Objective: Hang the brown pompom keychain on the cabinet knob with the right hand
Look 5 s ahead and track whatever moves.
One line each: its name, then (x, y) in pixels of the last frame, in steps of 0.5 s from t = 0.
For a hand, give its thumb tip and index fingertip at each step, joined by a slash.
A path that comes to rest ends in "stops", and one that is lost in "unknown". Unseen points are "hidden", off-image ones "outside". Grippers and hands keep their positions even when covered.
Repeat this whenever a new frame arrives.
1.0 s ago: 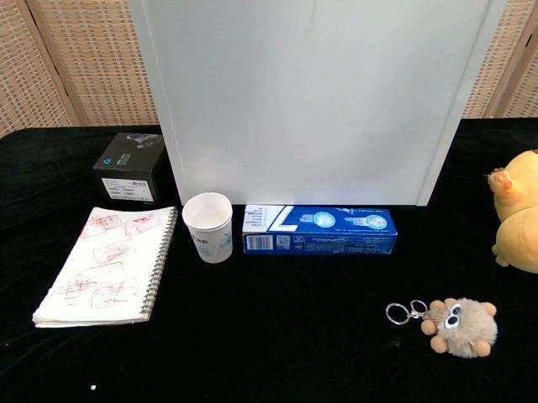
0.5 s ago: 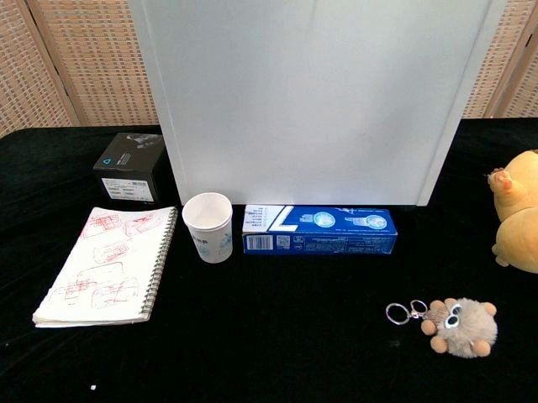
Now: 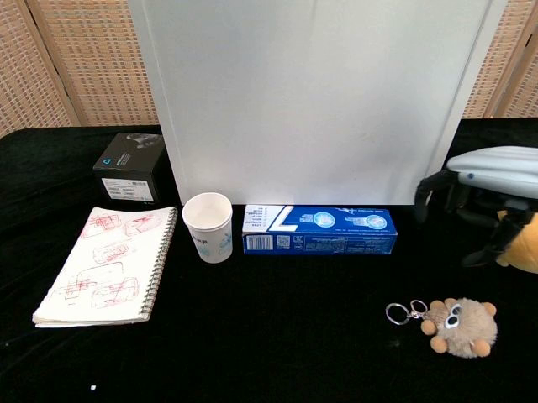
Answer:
brown pompom keychain: (454, 326) (454, 326) (454, 326) (454, 326) (454, 326) (452, 325) (442, 320) (365, 276) (384, 175) (418, 102) (360, 57)
right robot hand: (464, 263)/(420, 220) (395, 289)/(381, 271) (392, 306)/(384, 293) (391, 309)/(384, 299) (390, 310)/(386, 303) (386, 308)/(385, 304) (381, 297)/(379, 294) (381, 238)/(377, 233) (406, 118)/(402, 113) (422, 32)/(418, 27) outside

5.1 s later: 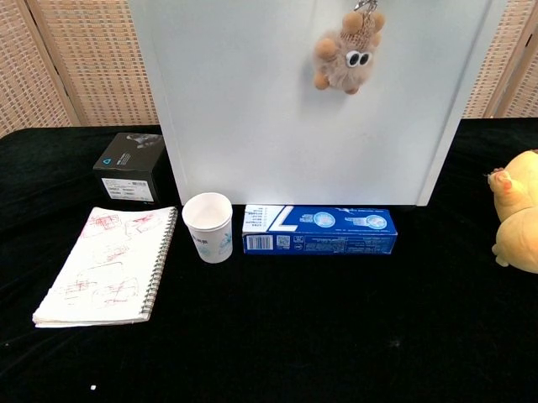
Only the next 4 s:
brown pompom keychain: (349, 48) (332, 42) (324, 47) (318, 51) (316, 58) (317, 72) stops

